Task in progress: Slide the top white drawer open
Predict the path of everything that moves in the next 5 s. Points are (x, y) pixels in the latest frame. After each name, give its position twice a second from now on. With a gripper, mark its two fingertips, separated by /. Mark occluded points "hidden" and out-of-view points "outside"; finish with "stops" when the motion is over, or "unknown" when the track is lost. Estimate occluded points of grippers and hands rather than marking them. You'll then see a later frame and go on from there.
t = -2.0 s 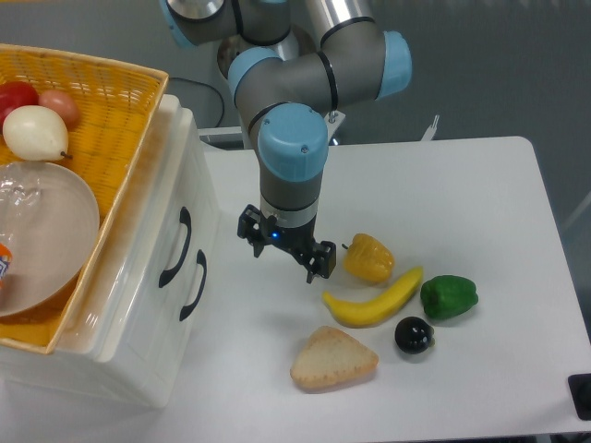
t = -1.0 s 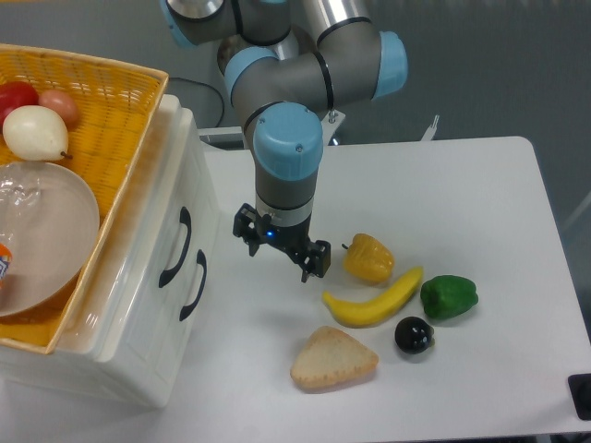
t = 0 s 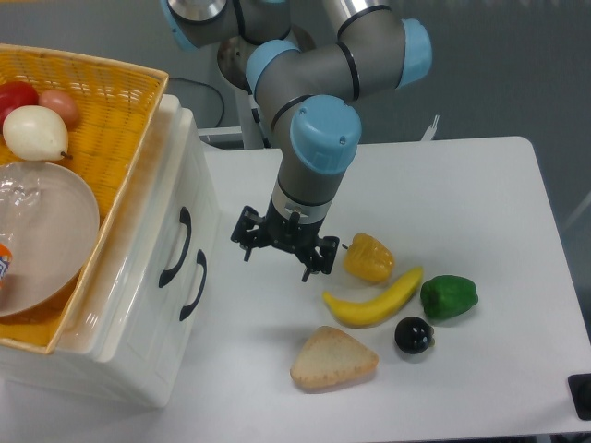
gripper: (304, 276)/(251, 257) (287, 272)/(234, 256) (275, 266)/(222, 249) (263, 267)/(209, 249) (258, 264)/(204, 246) (249, 263)/(195, 247) (246, 262)/(192, 245) (244, 261)/(190, 245) (241, 260)/(187, 245) stops

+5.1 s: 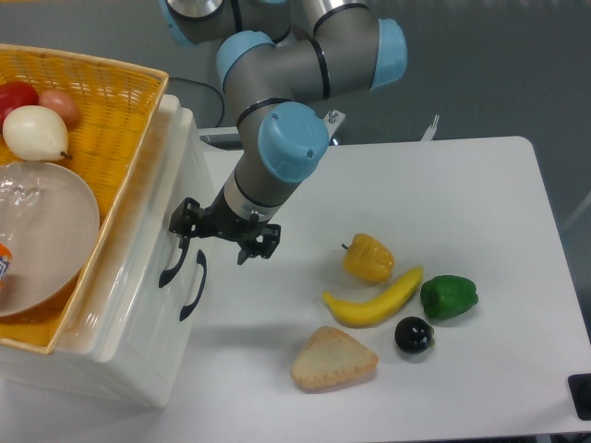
white drawer with black handle: (153, 240) (153, 240) (153, 240) (153, 240) (154, 240) (156, 241) (158, 242) (160, 242) (164, 243) (169, 244) (173, 245)
gripper: (237, 258)/(184, 243) (234, 258)/(180, 243) (238, 260)/(184, 245) (237, 261)/(184, 246) (237, 261)/(184, 246) (242, 263)/(188, 248) (242, 263)/(189, 248) (248, 264)/(194, 248) (253, 265)/(199, 250) (262, 266)/(208, 251) (274, 266)/(221, 251)

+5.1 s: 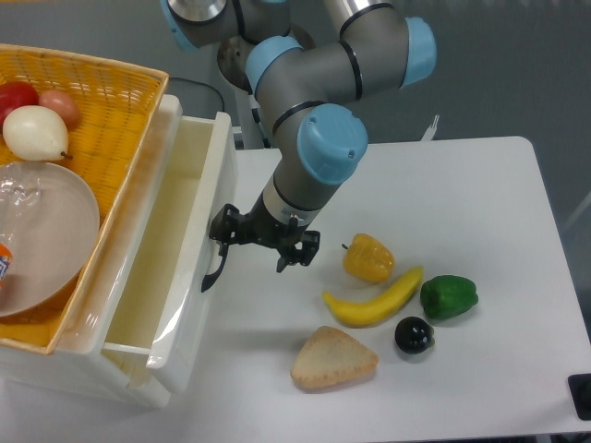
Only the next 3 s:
white drawer with black handle: (175, 246) (178, 246) (181, 247) (184, 248) (187, 248) stops
gripper: (277, 266)/(224, 250) (287, 266)/(234, 250) (288, 266)/(235, 251) (297, 266)/(243, 250) (300, 266)/(247, 249) (307, 267)/(254, 251) (313, 268)/(260, 252)

